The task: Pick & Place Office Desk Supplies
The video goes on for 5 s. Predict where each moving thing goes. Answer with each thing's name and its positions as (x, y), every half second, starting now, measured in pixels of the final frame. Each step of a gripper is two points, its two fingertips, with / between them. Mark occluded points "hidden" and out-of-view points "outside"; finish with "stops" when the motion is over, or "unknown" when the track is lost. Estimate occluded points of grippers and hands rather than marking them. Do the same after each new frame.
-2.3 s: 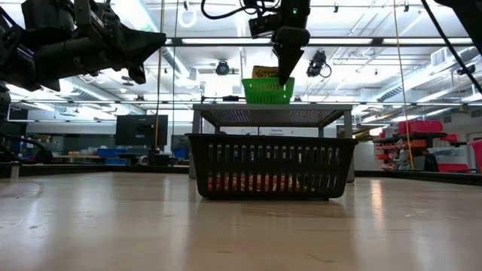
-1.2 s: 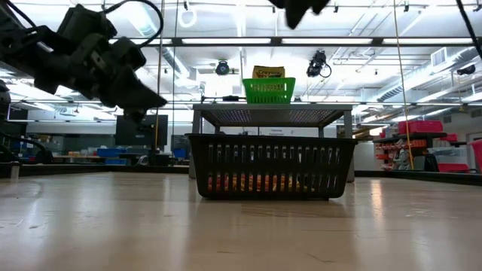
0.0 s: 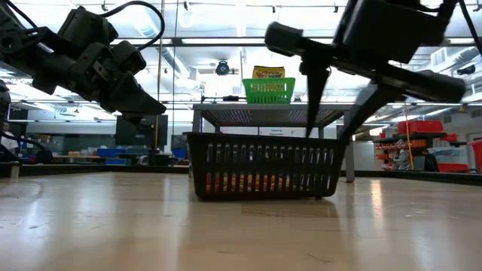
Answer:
black plastic basket: (266, 166) (257, 166) (257, 162) (263, 144) (301, 107) (341, 78) (348, 79) (333, 78) (278, 72) (239, 73) (233, 73)
robot's left gripper: (165, 110)/(165, 110) (165, 110)/(165, 110) (165, 110)/(165, 110) (165, 109)/(165, 109) (165, 109)/(165, 109) (165, 109)/(165, 109) (165, 109)/(165, 109) (165, 109)/(165, 109) (165, 109)/(165, 109) (167, 106)/(167, 106) (159, 96)/(159, 96)
robot's right gripper: (339, 148)/(310, 138) (329, 152)/(301, 143) (320, 182)/(304, 177) (320, 182)/(320, 181) (340, 113)/(340, 113) (386, 81)/(386, 81) (359, 91)/(359, 91) (354, 92)/(354, 92) (322, 89)/(322, 89) (259, 89)/(259, 89) (269, 91)/(269, 91)

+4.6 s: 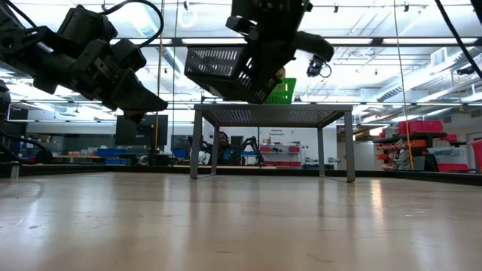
black plastic basket: (232, 73) (233, 72) (234, 72) (235, 73) (234, 76) (233, 81) (229, 96) (223, 95) (217, 94) (222, 89) (219, 93)
robot's left gripper: (167, 106)/(167, 106) (160, 92)/(160, 92) (170, 53)/(163, 40) (176, 85)/(157, 82) (173, 70)/(147, 92) (188, 57)/(165, 81) (181, 94)/(150, 113) (189, 91)/(164, 109) (180, 112)/(180, 112) (178, 111)/(178, 112) (173, 111)/(173, 112)
robot's right gripper: (255, 89)/(255, 89) (280, 92)/(280, 92) (287, 87)/(287, 87) (286, 96)/(286, 96) (288, 97)/(288, 97) (291, 106)/(291, 106) (287, 116)/(287, 116) (281, 115)/(281, 115) (275, 113)/(275, 113) (295, 116)/(266, 107) (319, 109)/(283, 98)

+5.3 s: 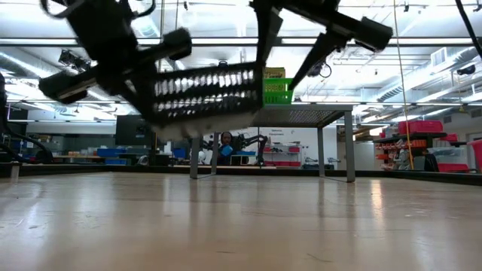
black plastic basket: (206, 99) (211, 106) (206, 79) (200, 90) (204, 88) (211, 87) (213, 80) (221, 88) (222, 90) stops
robot's left gripper: (155, 124)/(155, 124) (167, 125)/(167, 125) (179, 99)/(179, 99) (177, 108)/(177, 108) (189, 94)/(189, 94) (195, 99)/(194, 100) (199, 84)/(199, 84) (210, 95)/(210, 95) (211, 95)/(210, 96) (223, 76)/(218, 78) (239, 35)/(235, 32)
robot's right gripper: (290, 90)/(259, 74) (296, 69)/(267, 54) (316, 55)/(289, 42) (332, 55)/(305, 46) (355, 53)/(322, 47) (367, 51)/(331, 48) (373, 51)/(335, 49) (381, 49)/(341, 48) (382, 49)/(342, 48) (384, 48)/(344, 49) (394, 47)/(350, 50)

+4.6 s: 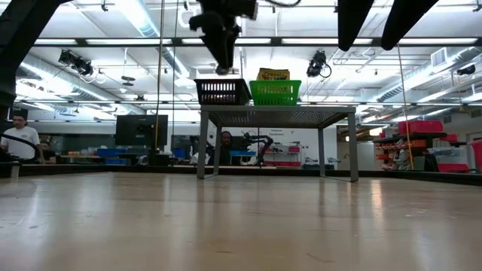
robot's left gripper: (228, 69)/(222, 70) (239, 27)/(235, 23) outside outside outside outside outside outside outside outside (244, 53)/(241, 45)
robot's right gripper: (385, 48)/(345, 49) (407, 44)/(360, 50) outside outside outside outside outside outside outside outside outside

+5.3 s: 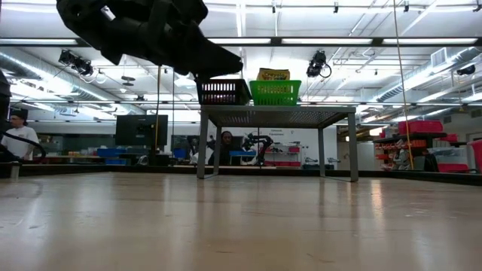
red plastic basket: hidden hidden hidden hidden (465, 169) (446, 129) (396, 100) (362, 80) (347, 80) (335, 90) (329, 92)
robot's left gripper: (242, 66)/(239, 61) (242, 62)/(236, 57) (241, 57)/(234, 51) (240, 55)/(233, 49) (240, 55)/(233, 49) (240, 55)/(233, 48) (240, 55)/(233, 48) (240, 53)/(232, 46) (242, 47)/(235, 40) (242, 46)/(235, 39) (244, 42)/(236, 35)
robot's right gripper: outside outside outside outside outside (476, 128)/(475, 127) (419, 102)/(419, 101) (363, 76)/(362, 75) (355, 75)/(355, 75) (338, 89)/(338, 89) (336, 91)/(336, 91)

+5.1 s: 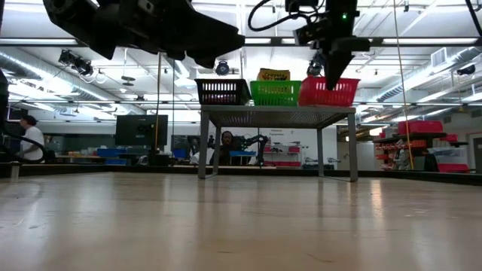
robot's left gripper: (244, 40)/(237, 33) (245, 40)/(238, 33) (243, 38)/(244, 33) (238, 43)/(238, 43) (191, 62)/(191, 62) (183, 91)/(183, 91) (200, 89)/(200, 89) (212, 83)/(212, 83) outside outside outside
robot's right gripper: (331, 89)/(331, 89) (325, 83)/(322, 80) (317, 64)/(314, 59) (329, 51)/(328, 51) (358, 37)/(358, 37) (373, 24)/(373, 24) (374, 22)/(374, 22) (370, 20)/(370, 20) outside outside outside

